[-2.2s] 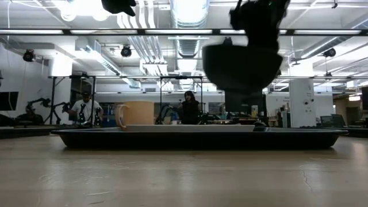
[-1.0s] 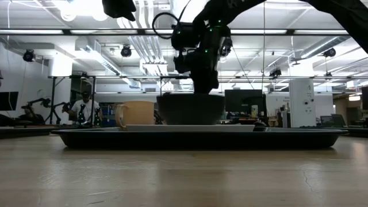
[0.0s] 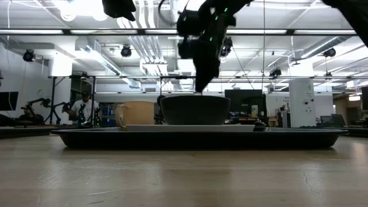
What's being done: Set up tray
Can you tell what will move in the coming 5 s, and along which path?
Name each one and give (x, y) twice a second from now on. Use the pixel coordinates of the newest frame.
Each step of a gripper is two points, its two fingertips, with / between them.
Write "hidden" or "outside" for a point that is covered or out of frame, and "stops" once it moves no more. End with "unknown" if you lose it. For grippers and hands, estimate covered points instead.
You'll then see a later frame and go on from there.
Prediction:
robot's left gripper: (134, 22)/(136, 15) (133, 28)/(134, 22) (143, 26)/(144, 20) (144, 25)/(145, 19) (143, 26)/(144, 20) (143, 26)/(145, 20) (143, 26)/(145, 20) (143, 26)/(144, 20) (151, 36)/(153, 30) (155, 59)/(159, 58) (176, 89)/(181, 85)
robot's right gripper: (197, 88)/(198, 90) (215, 58)/(216, 60) (203, 87)/(205, 89) (186, 104)/(190, 105) (186, 115)/(191, 116) (182, 115)/(190, 116) (180, 118)/(188, 120) (181, 126)/(189, 127) (215, 115)/(220, 114) (230, 87)/(234, 85) (252, 68)/(256, 68)

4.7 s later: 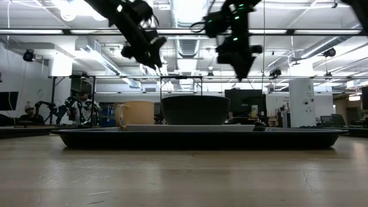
robot's left gripper: (157, 70)/(162, 68) (177, 92)/(182, 88) (178, 104)/(184, 100) (178, 117)/(184, 113) (176, 122)/(182, 117) (173, 126)/(186, 116) (175, 136)/(187, 126) (181, 134)/(194, 123) (185, 135)/(191, 130) (186, 130)/(186, 130) (192, 99)/(192, 99)
robot's right gripper: (242, 80)/(245, 78) (251, 68)/(255, 68) (252, 69)/(257, 69) (253, 63)/(258, 63) (253, 63)/(259, 63) (253, 63)/(258, 63) (251, 62)/(257, 62) (251, 61)/(256, 62) (247, 53)/(252, 55) (245, 49)/(251, 51) (248, 52)/(251, 53)

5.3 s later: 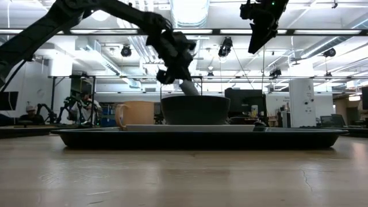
grey cloth napkin: (194, 103) (191, 90) (175, 86) (176, 73) (179, 67) (180, 63) (181, 58) (182, 58) (182, 58) (213, 41) (253, 49)
robot's left gripper: (190, 82)/(190, 82) (185, 53)/(185, 53) (166, 56)/(166, 56) (165, 38)/(165, 38) (169, 25)/(169, 25) (171, 22)/(171, 22) (172, 18)/(172, 18) (171, 18)/(171, 18) (172, 18)/(172, 18) outside outside
robot's right gripper: (249, 53)/(251, 54) (244, 50)/(246, 51) (226, 41)/(227, 46) (209, 35)/(209, 41) (205, 1)/(202, 14) outside/(189, 8) (187, 3)/(183, 19) (185, 10)/(183, 18) (185, 13)/(184, 13) outside outside

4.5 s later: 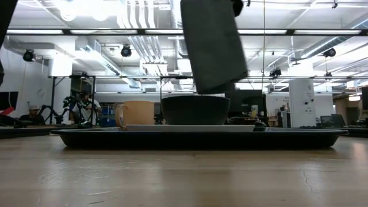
grey cloth napkin: (213, 41) (253, 49) (292, 56) (316, 65) (324, 35) (324, 70) (317, 97) (299, 110) (284, 117) (278, 121) (280, 122)
robot's left gripper: outside outside outside outside outside outside outside (155, 1)/(153, 2) stops
robot's right gripper: outside outside outside outside outside outside (292, 45)/(292, 45) (275, 85)/(275, 85) (262, 104)/(262, 104) (246, 105)/(246, 105) (258, 105)/(258, 106)

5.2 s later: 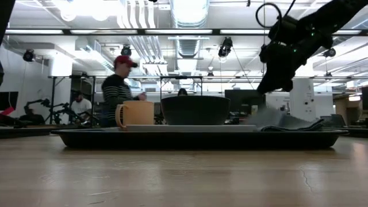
grey cloth napkin: (282, 122) (289, 126) (289, 126) (289, 126) (290, 126) (292, 127) stops
robot's left gripper: (155, 2)/(153, 3) (155, 3)/(152, 4) (154, 3)/(152, 3) (154, 3)/(152, 3) (153, 1)/(151, 1) (153, 0)/(151, 1) (153, 1)/(151, 1) (152, 1)/(151, 1) (152, 2)/(151, 2) (110, 38)/(112, 40) (82, 79)/(83, 82)
robot's right gripper: (257, 91)/(258, 94) (275, 99)/(277, 104) (275, 110)/(275, 110) (271, 133)/(271, 133) (270, 141)/(270, 141) (264, 125)/(264, 126) (248, 120)/(248, 120) (246, 135)/(246, 135) (238, 121)/(238, 121) (245, 65)/(245, 67) (251, 43)/(250, 52)

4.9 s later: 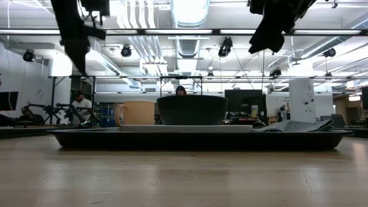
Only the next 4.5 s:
grey utensil: hidden hidden hidden hidden hidden hidden hidden (109, 53) (143, 48) (169, 43)
robot's left gripper: (85, 71)/(86, 73) (80, 98)/(82, 100) (75, 109)/(79, 110) (79, 118)/(82, 119) (74, 130)/(77, 131) (74, 133)/(75, 135) (84, 118)/(85, 118) (108, 63)/(109, 63) (141, 40)/(141, 40) (178, 42)/(179, 42)
robot's right gripper: (250, 45)/(249, 53) (257, 34)/(253, 45) (252, 17)/(247, 31) (254, 9)/(249, 25) (256, 6)/(250, 24) outside outside outside outside/(211, 4) (192, 12)/(198, 20)

